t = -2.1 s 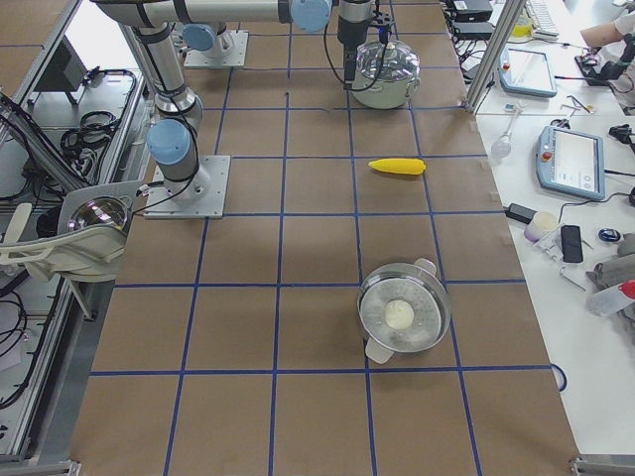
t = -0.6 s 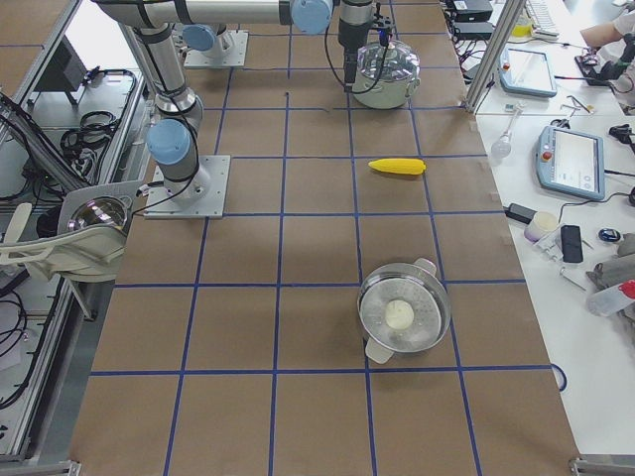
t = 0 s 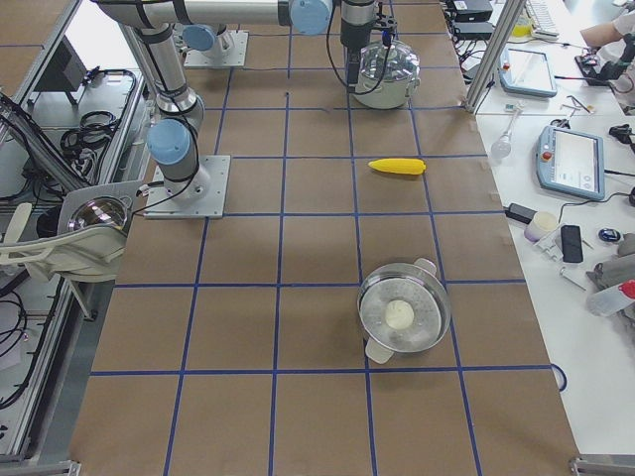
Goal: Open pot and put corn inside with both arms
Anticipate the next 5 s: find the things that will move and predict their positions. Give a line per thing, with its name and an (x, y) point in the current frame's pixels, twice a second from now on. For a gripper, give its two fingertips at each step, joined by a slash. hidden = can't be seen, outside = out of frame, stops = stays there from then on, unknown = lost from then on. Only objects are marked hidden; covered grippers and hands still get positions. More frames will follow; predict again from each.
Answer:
yellow corn cob: (398, 167) (398, 167) (398, 167) (398, 167) (398, 167) (398, 167) (398, 167) (398, 167) (399, 165) (401, 164) (405, 146)
robot's left gripper: outside outside outside outside outside outside/(357, 4) (381, 14)/(384, 28) (392, 30)/(395, 45) (393, 37)/(395, 52) (391, 41)/(393, 54) (389, 43)/(390, 52)
robot's right gripper: (352, 72)/(351, 91) (350, 67)/(350, 86) (350, 65)/(349, 85) (353, 66)/(353, 85) (369, 90)/(368, 109) (389, 120)/(387, 139) (396, 149)/(394, 168) (398, 153)/(395, 172) (403, 156)/(400, 174) (410, 157)/(409, 167) (421, 132)/(421, 141)

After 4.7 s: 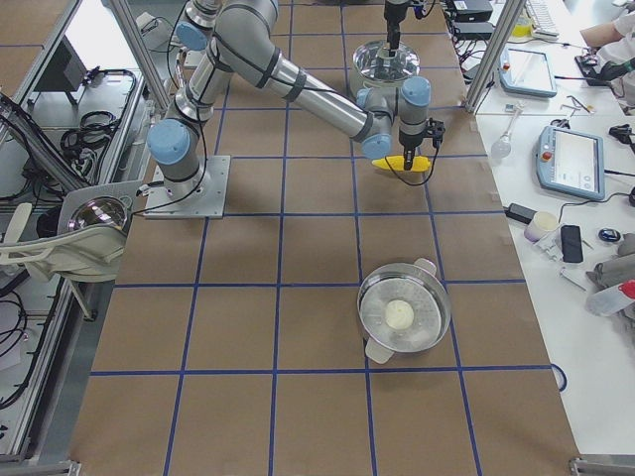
yellow corn cob: (402, 164) (408, 129) (414, 94) (409, 74) (403, 58) (396, 51) (386, 69) (385, 72) stops
glass pot lid: (386, 60) (384, 51) (381, 41) (366, 34) (355, 32) (346, 31) stops
robot's left gripper: (389, 42)/(391, 54) (391, 39)/(393, 46) (391, 10)/(394, 17) outside/(378, 4) (356, 9)/(358, 15) (352, 15)/(353, 20) (351, 19)/(351, 25) (351, 17)/(351, 23) (349, 19)/(349, 25) (350, 13)/(349, 23) outside
robot's right gripper: (417, 148)/(416, 157) (423, 117)/(423, 126) (420, 91)/(421, 97) (410, 56)/(411, 62) (404, 39)/(406, 45) (404, 32)/(407, 45) (402, 24)/(406, 42) (394, 36)/(394, 53) (371, 59)/(371, 77) (344, 67)/(344, 86) (343, 65)/(343, 84)

